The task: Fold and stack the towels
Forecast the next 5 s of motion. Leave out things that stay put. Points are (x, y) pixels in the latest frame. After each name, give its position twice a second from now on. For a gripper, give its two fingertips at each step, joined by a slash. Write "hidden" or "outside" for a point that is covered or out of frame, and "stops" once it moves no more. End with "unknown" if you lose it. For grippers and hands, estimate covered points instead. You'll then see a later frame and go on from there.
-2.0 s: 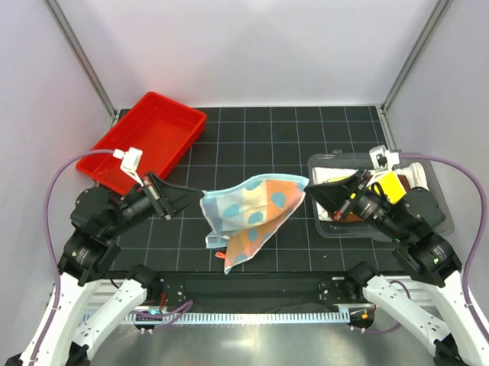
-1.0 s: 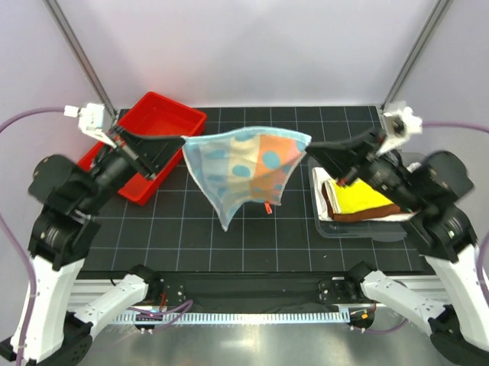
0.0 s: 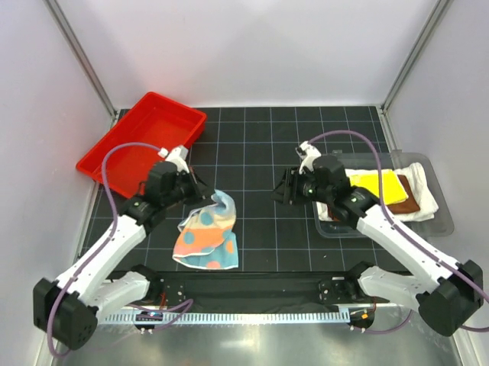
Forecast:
polka-dot towel: (208, 236) (206, 233) (211, 228) (213, 231) (215, 230) (216, 230) (216, 230) (216, 232) (218, 232) (224, 217) (235, 211)
robot's left gripper: (213, 189)/(213, 189) (179, 187)/(179, 187) (180, 187)/(180, 187) (183, 204)/(183, 204) (177, 209)/(177, 209) (179, 209)/(179, 209) (181, 209)/(181, 209) (183, 209)/(183, 209) (189, 206)/(189, 206) (201, 180)/(201, 180) (193, 172)/(193, 172)
robot's right gripper: (269, 195)/(280, 194) (221, 227)/(234, 221) (230, 215)/(230, 215) (239, 237)/(249, 230) (244, 206)/(254, 201) (239, 211)/(245, 205) (242, 219)/(246, 214) (246, 227)/(247, 225) (254, 224)/(254, 224) (269, 191)/(269, 191) (286, 180)/(286, 180)

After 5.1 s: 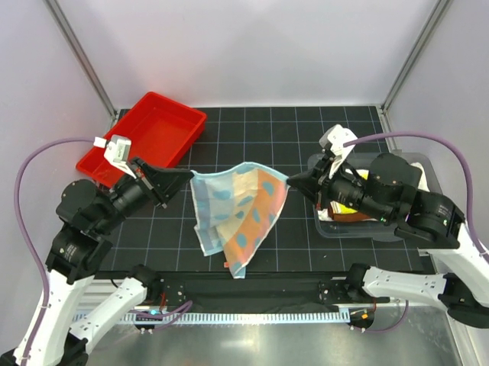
polka-dot towel: (238, 210) (243, 202) (245, 197) (249, 190) (248, 187) (251, 171) (248, 155) (248, 162) (248, 170) (248, 175) (248, 177)
robot's left gripper: (194, 170)/(194, 170) (189, 156)/(189, 156) (194, 146)/(194, 146) (189, 155)/(189, 155) (198, 129)/(198, 129) (209, 96)/(209, 96) (217, 116)/(217, 116) (212, 148)/(212, 148) (216, 170)/(216, 170) (212, 167)/(212, 167) (214, 184)/(214, 184)
robot's right gripper: (287, 178)/(287, 178) (300, 164)/(300, 164) (300, 147)/(300, 147) (301, 161)/(301, 161) (289, 117)/(289, 117) (284, 97)/(284, 97) (277, 118)/(277, 118) (279, 156)/(279, 156) (283, 169)/(283, 169) (282, 175)/(282, 175) (284, 187)/(284, 187)

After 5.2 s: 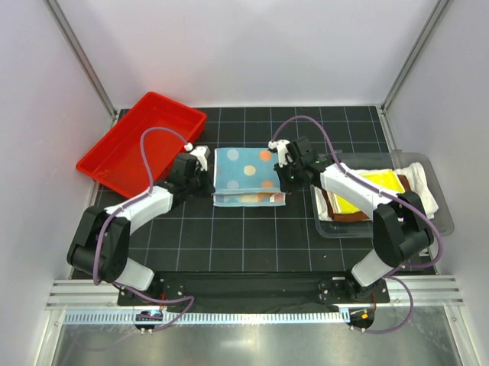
polka-dot towel: (248, 178) (249, 178) (249, 178) (249, 178) (249, 178) (249, 178) (249, 178) (249, 178) (249, 178) (249, 177) (250, 164)
robot's left gripper: (214, 189)/(214, 189) (212, 191)/(219, 191) (217, 200)/(223, 200) (214, 136)/(223, 137) (218, 146)/(225, 150) (220, 148)/(226, 153) (216, 147)/(222, 152) (216, 153)/(222, 158) (215, 147)/(223, 154) (219, 151)/(219, 151) (218, 148)/(218, 148)
robot's right gripper: (283, 190)/(283, 189) (283, 198)/(289, 195) (276, 195)/(283, 194) (273, 144)/(283, 142) (276, 150)/(286, 147) (275, 153)/(281, 151) (276, 152)/(278, 151) (276, 151)/(276, 150) (275, 149)/(278, 147) (276, 147)/(276, 147) (276, 141)/(276, 141)

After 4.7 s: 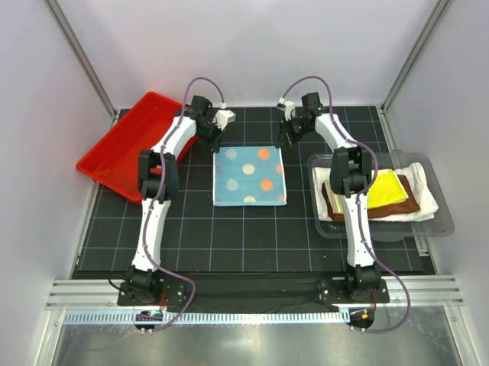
polka-dot towel: (248, 176) (251, 157) (248, 128) (251, 193) (253, 205) (251, 199) stops
robot's left gripper: (219, 152)/(219, 152) (215, 137)/(215, 137) (211, 120)/(211, 120) (211, 157)/(211, 157) (220, 179)/(221, 179) (209, 153)/(218, 155) (215, 206)/(223, 206) (218, 220)/(224, 219) (217, 225)/(227, 223) (211, 182)/(220, 180) (212, 176)/(216, 175)
robot's right gripper: (276, 147)/(276, 147) (278, 123)/(278, 123) (286, 110)/(286, 110) (289, 149)/(289, 149) (270, 169)/(270, 169) (270, 142)/(278, 141) (270, 177)/(277, 176) (279, 191)/(286, 190) (280, 191)/(287, 190) (282, 197)/(288, 196) (281, 199)/(287, 198)

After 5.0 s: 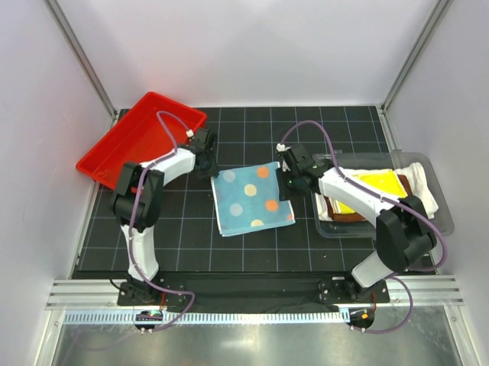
polka-dot towel: (251, 199) (248, 191) (248, 190) (248, 190) (248, 190) (246, 193) stops
robot's left gripper: (211, 177)/(216, 176) (217, 159)/(223, 157) (205, 184)/(215, 183) (210, 208)/(217, 207) (213, 208)/(213, 208) (213, 207)/(213, 207) (213, 216)/(213, 216) (213, 215)/(213, 215) (214, 216)/(214, 216) (214, 216)/(214, 216) (215, 230)/(215, 230)
robot's right gripper: (281, 199)/(287, 198) (279, 196)/(285, 196) (279, 204)/(286, 204) (281, 215)/(286, 216) (282, 217)/(283, 217) (284, 216)/(284, 216) (284, 209)/(284, 209) (281, 220)/(286, 220) (279, 221)/(285, 221) (284, 221)/(284, 221) (285, 220)/(285, 220)

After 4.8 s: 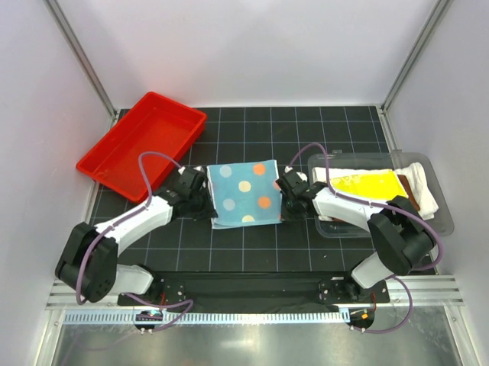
robot's left gripper: (216, 215)/(216, 215) (215, 230)/(215, 230) (211, 199)/(223, 198) (207, 163)/(216, 167) (205, 169)/(213, 172) (201, 171)/(208, 174) (202, 175)/(208, 177) (204, 175)/(205, 175) (204, 166)/(204, 166) (202, 169)/(202, 169) (203, 181)/(203, 181)
robot's right gripper: (285, 220)/(285, 220) (285, 220)/(285, 220) (263, 192)/(271, 190) (255, 164)/(264, 158) (263, 166)/(271, 160) (263, 164)/(265, 162) (262, 162)/(265, 160) (265, 159)/(265, 159) (268, 160)/(268, 160) (270, 152)/(270, 152) (274, 167)/(275, 167)

